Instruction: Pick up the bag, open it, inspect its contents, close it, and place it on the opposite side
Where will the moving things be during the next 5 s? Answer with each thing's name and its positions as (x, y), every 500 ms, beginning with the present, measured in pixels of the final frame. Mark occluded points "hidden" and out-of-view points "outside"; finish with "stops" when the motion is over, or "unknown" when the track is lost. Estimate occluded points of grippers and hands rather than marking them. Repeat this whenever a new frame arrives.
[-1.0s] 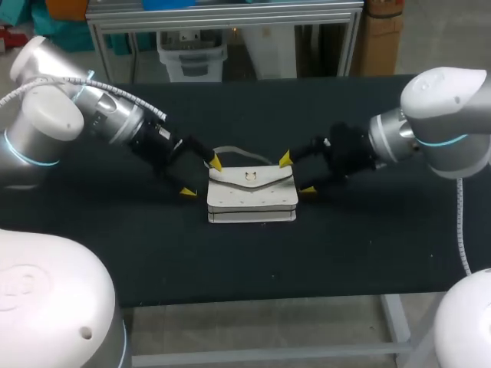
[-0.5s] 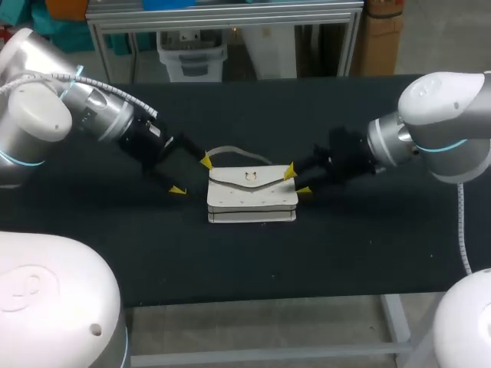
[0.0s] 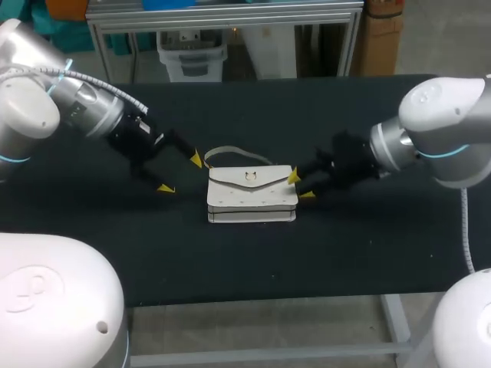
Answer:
white handbag: (252, 192) (252, 192) (251, 192) (273, 183) (289, 175) (306, 166) (331, 153) (354, 143) (370, 135) (393, 120) (407, 112)
robot's left gripper: (182, 174) (178, 174) (176, 174) (168, 166) (164, 161) (152, 159) (138, 149) (122, 144) (120, 139) (108, 128) (109, 127)
robot's right gripper: (299, 187) (297, 192) (292, 188) (312, 179) (320, 177) (336, 164) (369, 146) (398, 135) (399, 132) (434, 113) (447, 105)

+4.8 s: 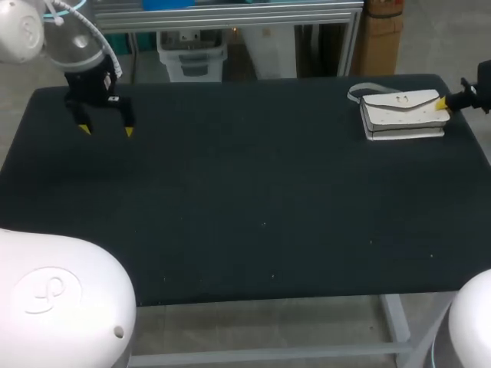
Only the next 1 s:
white handbag: (404, 113) (412, 110) (415, 108)
robot's right gripper: (441, 108) (453, 103) (454, 101)

